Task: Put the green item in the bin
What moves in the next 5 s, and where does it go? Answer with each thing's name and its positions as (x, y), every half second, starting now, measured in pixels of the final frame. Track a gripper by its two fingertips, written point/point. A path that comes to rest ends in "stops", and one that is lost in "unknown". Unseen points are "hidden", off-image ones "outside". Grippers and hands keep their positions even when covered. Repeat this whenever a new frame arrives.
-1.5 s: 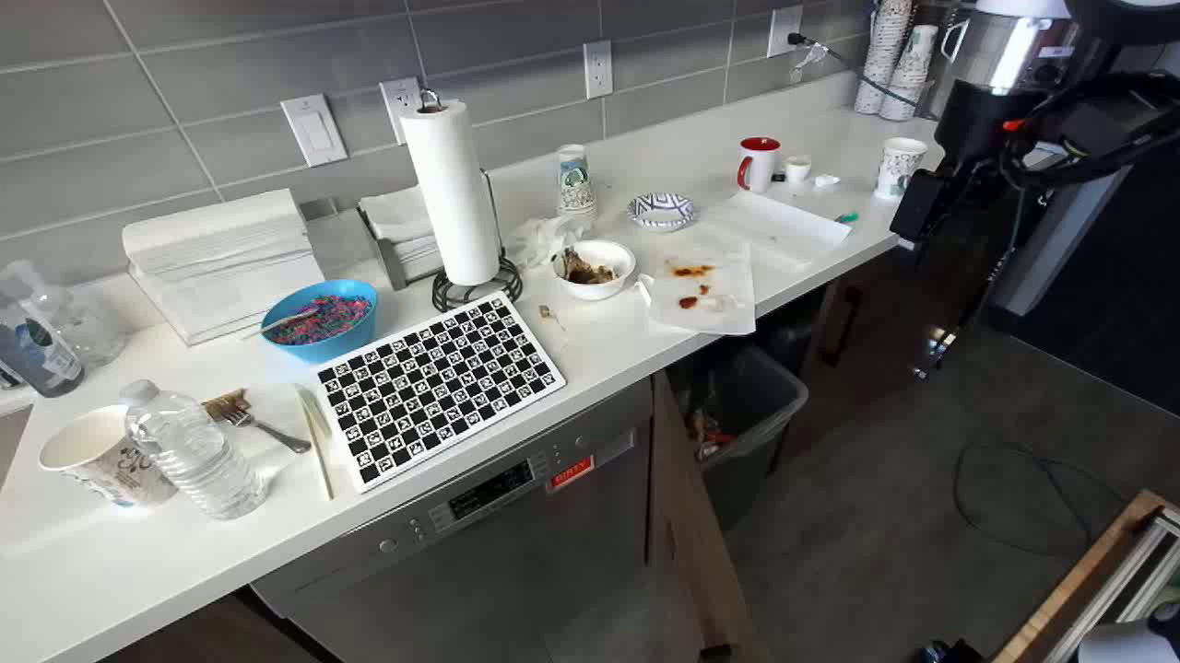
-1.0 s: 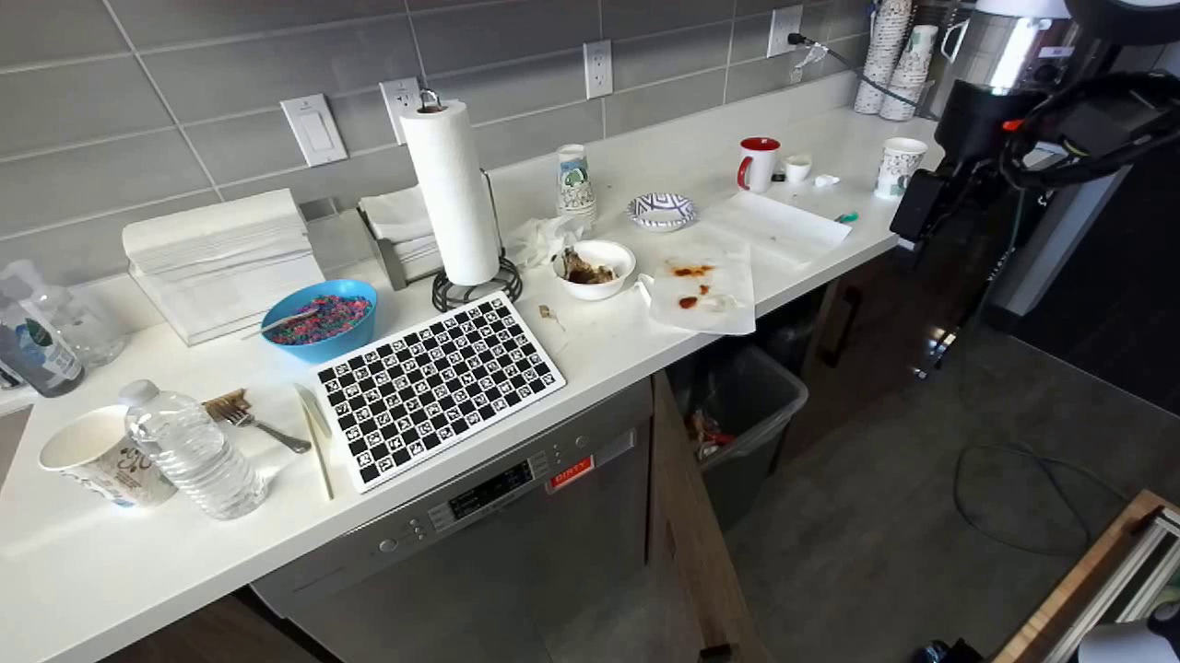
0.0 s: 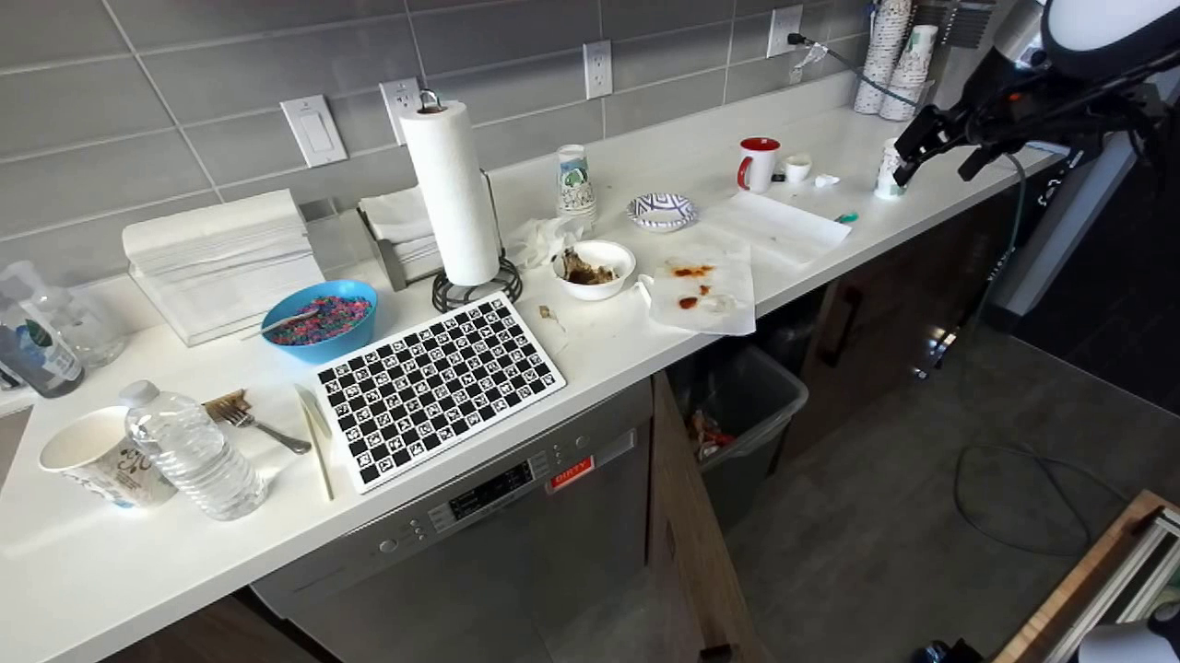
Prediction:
gripper: (959, 176)/(900, 182) (917, 170)/(867, 179) (876, 199)/(832, 207) (868, 192)/(828, 203) (872, 196)/(851, 214) (865, 202)/(851, 223) (854, 196)/(849, 221) (847, 191)/(858, 221) (839, 203)/(859, 232) (834, 206)/(854, 234) (835, 215)/(847, 233)

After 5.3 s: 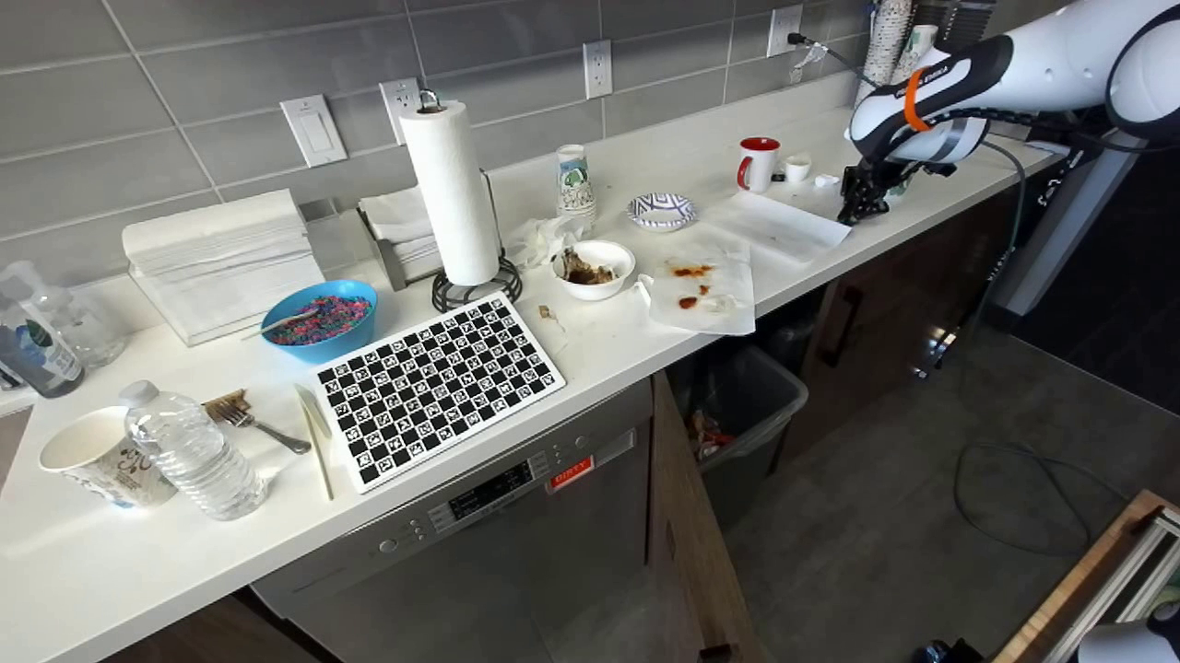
green packet: (841, 219) (847, 209) (850, 188) (863, 192) (876, 195) (900, 248) (924, 302) (931, 347) (903, 376) (876, 404) (848, 415)
gripper: (840, 220)/(845, 227) (853, 214)/(853, 214) (855, 195)/(855, 196) (856, 184)/(856, 184) (882, 207)/(882, 207) (929, 253)/(929, 253) (957, 311)/(957, 311) (956, 354)/(956, 355) (952, 355)/(952, 355) (899, 410)/(899, 410) (857, 432)/(857, 432)

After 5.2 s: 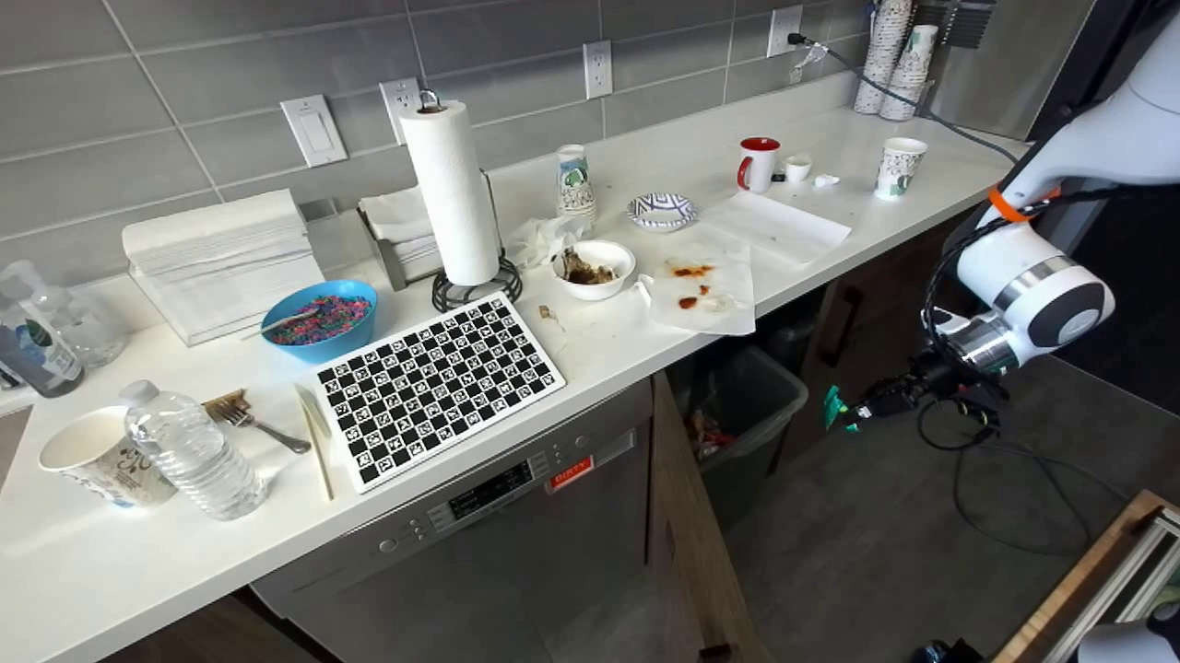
green packet: (837, 409) (820, 394) (793, 385) (772, 379) (753, 378) (743, 379) hidden hidden hidden hidden hidden
gripper: (844, 423)/(844, 423) (818, 404)/(818, 404) (790, 388)/(790, 388) (772, 383)/(772, 384) (748, 375)/(748, 375) (741, 372)/(741, 373) (751, 368)/(752, 363) (769, 381)/(775, 371) (818, 405)/(831, 397) (886, 399)/(909, 402) (924, 330)/(943, 347)

